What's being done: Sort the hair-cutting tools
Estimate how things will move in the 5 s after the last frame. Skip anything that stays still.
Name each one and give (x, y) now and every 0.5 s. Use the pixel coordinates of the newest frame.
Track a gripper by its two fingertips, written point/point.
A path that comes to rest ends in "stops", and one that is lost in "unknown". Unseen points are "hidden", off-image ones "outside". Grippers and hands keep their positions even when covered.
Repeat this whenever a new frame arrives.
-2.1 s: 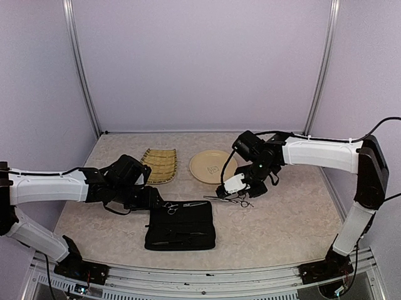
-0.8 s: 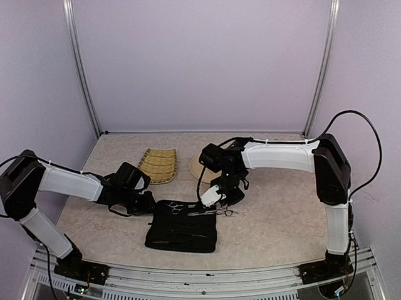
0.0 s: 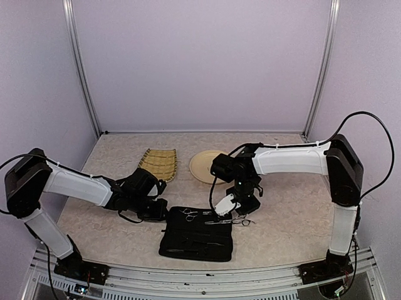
robot's right gripper: (241, 214)/(241, 214) (241, 216)/(241, 216) (237, 214)/(237, 213) (237, 215)/(237, 215) (239, 215)/(239, 215) (235, 213)/(235, 213) (242, 214)/(240, 211) (239, 208)/(238, 203) (241, 215)/(239, 211) (240, 217)/(239, 215) (241, 217)/(241, 217)

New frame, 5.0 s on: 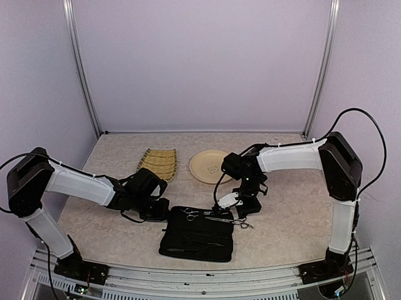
silver scissors: (231, 221) (232, 224) (231, 221) (229, 222) (227, 223) (218, 227) (212, 228) (206, 229) (199, 228) stops
robot's left gripper: (170, 216)/(171, 216) (170, 216)/(171, 216) (170, 216)/(171, 216) (170, 216)/(171, 216) (170, 216)/(171, 216) (171, 217)/(171, 217) (171, 217)/(171, 217) (171, 217)/(171, 217) (171, 217)/(171, 217) (169, 218)/(171, 218) (163, 199)/(172, 199)
robot's right gripper: (241, 218)/(241, 217) (241, 216)/(241, 216) (241, 214)/(241, 213) (237, 214)/(237, 214) (234, 214)/(234, 214) (226, 220)/(226, 220) (222, 224)/(222, 224) (216, 224)/(216, 224) (207, 221)/(207, 221) (209, 222)/(207, 217) (215, 208)/(214, 201)

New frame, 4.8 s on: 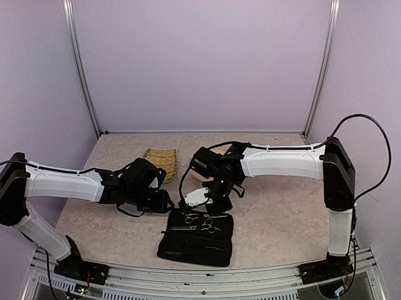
silver scissors: (198, 227) (198, 227) (198, 227) (198, 227) (198, 227) (199, 224) (201, 215) (202, 215) hidden hidden hidden
black zippered tool case: (197, 238) (197, 238) (197, 238) (197, 238) (197, 238) (201, 233) (204, 224) (207, 222) (217, 230) (222, 236) (222, 236)
robot's left gripper: (167, 207)/(173, 207) (161, 194)/(171, 195) (170, 202)/(177, 204) (173, 204)/(180, 206) (172, 208)/(180, 210) (169, 197)/(179, 200) (180, 187)/(189, 188) (195, 202)/(200, 202) (215, 215)/(221, 219) (230, 247)/(238, 255) (208, 210)/(220, 220)
robot's right gripper: (210, 214)/(208, 207) (225, 199)/(228, 176) (228, 199)/(230, 187) (222, 216)/(222, 207) (223, 214)/(223, 212) (222, 204)/(222, 204) (220, 186)/(220, 186) (220, 186)/(220, 186) (234, 178)/(236, 163) (261, 198)/(267, 175) (252, 219)/(249, 200)

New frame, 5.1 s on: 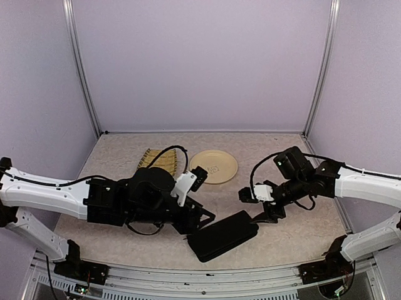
black zippered tool case: (222, 236) (222, 236) (222, 236) (223, 236) (223, 233) (221, 229) (220, 227) (222, 225) (224, 224) (219, 224) (214, 225)
robot's left gripper: (203, 209)/(215, 218) (171, 230)/(180, 238) (176, 237)/(182, 243) (185, 237)/(189, 242) (189, 234)/(189, 234) (189, 228)/(189, 228) (183, 241)/(183, 241) (191, 249)/(192, 249) (200, 241)/(207, 248) (195, 207)/(207, 214) (197, 221)/(208, 228)
robot's right gripper: (250, 222)/(247, 202) (234, 246)/(226, 226) (229, 248)/(221, 229) (227, 247)/(221, 229) (224, 246)/(217, 226) (216, 242)/(214, 235) (211, 237)/(209, 232) (208, 235)/(207, 230) (233, 237)/(229, 220) (247, 235)/(244, 217) (242, 223)/(241, 206)

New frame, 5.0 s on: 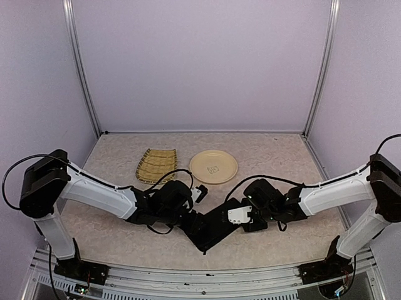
black zippered tool case: (215, 225) (204, 225) (200, 226) (200, 226) (198, 224) (196, 224) (195, 224) (196, 224) (196, 223) (194, 221) (192, 221)
robot's left gripper: (197, 219)/(208, 225) (179, 230)/(192, 236) (171, 228)/(185, 232) (170, 232)/(184, 237) (171, 233)/(184, 236) (172, 224)/(186, 228) (187, 233)/(189, 233) (194, 235)/(195, 235) stops
robot's right gripper: (243, 224)/(242, 207) (222, 216)/(221, 200) (229, 217)/(228, 197) (227, 230)/(225, 217) (214, 225)/(213, 214) (221, 191)/(224, 168) (221, 250)/(218, 239) (216, 258)/(216, 242) (212, 254)/(214, 242) (211, 247)/(212, 243) (212, 241)/(212, 241)

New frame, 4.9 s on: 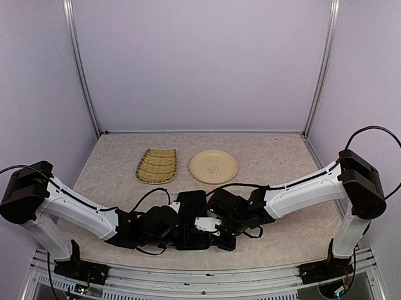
black zippered tool case: (192, 221) (191, 220) (191, 221) (194, 223) (195, 224) (195, 224) (196, 229) (196, 229) (196, 224) (194, 223) (192, 222)
robot's left gripper: (194, 234)/(194, 234) (193, 233)/(194, 233) (188, 241)/(197, 245) (192, 250)/(201, 260) (191, 246)/(197, 253) (196, 250)/(197, 251) (195, 257)/(196, 258) (195, 255)/(196, 256) (197, 250)/(198, 251) stops
robot's right gripper: (212, 243)/(212, 242) (213, 237)/(213, 237) (217, 238)/(217, 238) (216, 243)/(216, 243) (216, 246)/(216, 246) (218, 245)/(218, 245) (219, 230)/(219, 230) (226, 238)/(225, 228) (221, 248)/(219, 238) (217, 250)/(215, 241) (214, 247)/(213, 240)

